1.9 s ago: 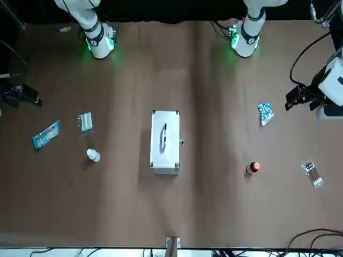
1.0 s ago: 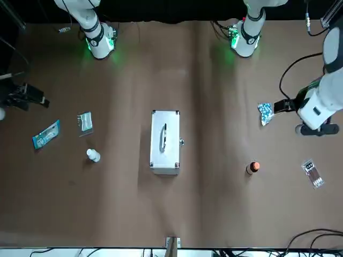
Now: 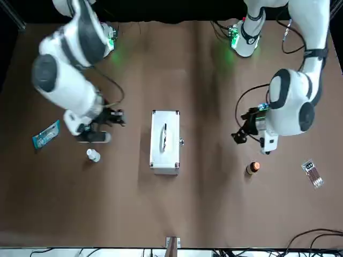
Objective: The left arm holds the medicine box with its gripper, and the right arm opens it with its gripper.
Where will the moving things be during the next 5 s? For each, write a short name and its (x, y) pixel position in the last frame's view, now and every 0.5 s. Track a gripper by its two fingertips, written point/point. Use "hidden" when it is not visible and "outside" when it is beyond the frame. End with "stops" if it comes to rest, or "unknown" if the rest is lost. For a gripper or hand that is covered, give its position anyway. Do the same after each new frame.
left gripper: (123, 126)/(125, 122) (146, 124)/(152, 121) (160, 126)/(169, 123) (160, 131)/(170, 129) (160, 132)/(170, 131) (162, 135)/(168, 134) (163, 135)/(167, 135) (163, 135)/(166, 135) (162, 135)/(166, 135) (162, 135)/(165, 134) (158, 134)/(161, 133)
right gripper: (233, 136)/(237, 143) (211, 141)/(215, 152) (196, 145)/(198, 157) (184, 141)/(186, 151) (181, 139)/(182, 149) (180, 140)/(181, 148) stops

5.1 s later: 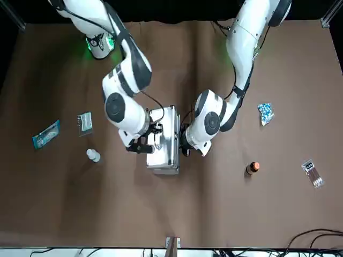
silver medicine box: (163, 141) (161, 139) (158, 139) stops
left gripper: (157, 134)/(160, 132) (147, 132)/(149, 130) (139, 133)/(139, 130) (131, 135)/(131, 132) (124, 138)/(124, 134) (98, 137)/(97, 133) (38, 124)/(39, 120) (27, 108)/(28, 104) (19, 100)/(21, 95) (19, 99)/(21, 95) (23, 100)/(24, 96)
right gripper: (180, 141)/(180, 146) (180, 141)/(180, 146) (180, 141)/(180, 146) (180, 141)/(180, 146) (180, 141)/(180, 146) (181, 139)/(181, 149) (189, 142)/(191, 157) (219, 140)/(222, 150) (253, 132)/(257, 140) (268, 124)/(271, 131) (278, 120)/(279, 126)

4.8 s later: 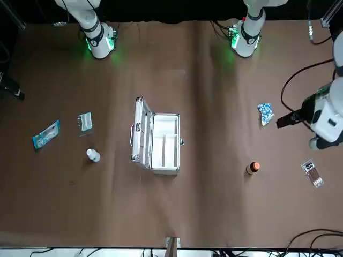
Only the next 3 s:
left gripper: (23, 100)/(24, 95) (23, 101)/(24, 97) (23, 103)/(25, 99) (24, 105)/(25, 101) (24, 106)/(26, 101) (26, 107)/(27, 102) (27, 107)/(29, 103)
right gripper: (277, 122)/(278, 127) (279, 118)/(281, 123) (282, 113)/(283, 118) (284, 110)/(285, 115) (283, 110)/(284, 115) (282, 110)/(283, 115) (271, 109)/(273, 114)

